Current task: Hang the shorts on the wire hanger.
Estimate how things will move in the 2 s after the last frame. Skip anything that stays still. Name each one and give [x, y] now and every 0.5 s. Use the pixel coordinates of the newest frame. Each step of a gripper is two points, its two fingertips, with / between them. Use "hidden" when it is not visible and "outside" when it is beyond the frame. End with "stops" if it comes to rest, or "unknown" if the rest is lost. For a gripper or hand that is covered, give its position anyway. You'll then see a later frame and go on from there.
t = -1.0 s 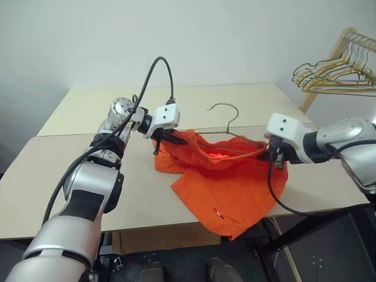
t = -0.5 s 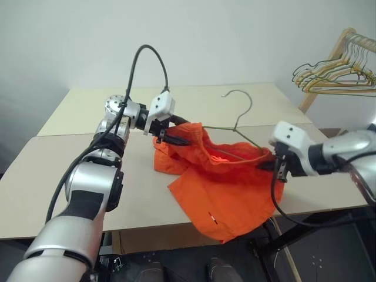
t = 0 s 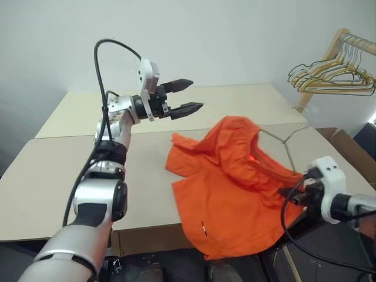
orange shorts: [234, 188] [309, 173] [336, 179] [346, 187] [344, 195]
left gripper: [193, 82]/[203, 105] [200, 76]/[216, 96] [201, 80]/[218, 100] [201, 81]/[218, 102] [192, 84]/[209, 103]
right gripper: [278, 192]/[280, 189] [354, 178]/[356, 175] outside outside outside

